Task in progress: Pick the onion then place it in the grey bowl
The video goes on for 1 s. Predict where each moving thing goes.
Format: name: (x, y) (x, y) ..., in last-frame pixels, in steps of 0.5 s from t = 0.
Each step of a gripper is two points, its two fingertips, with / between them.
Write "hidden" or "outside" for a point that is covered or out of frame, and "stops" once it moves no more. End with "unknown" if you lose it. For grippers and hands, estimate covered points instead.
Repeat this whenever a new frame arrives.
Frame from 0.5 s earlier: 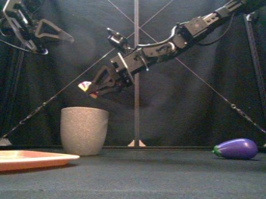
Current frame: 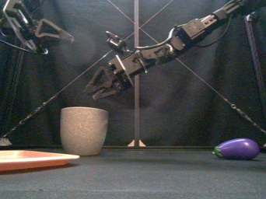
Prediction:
right gripper: (85, 93)/(94, 99) (102, 66)/(108, 75) (129, 44)/(130, 59)

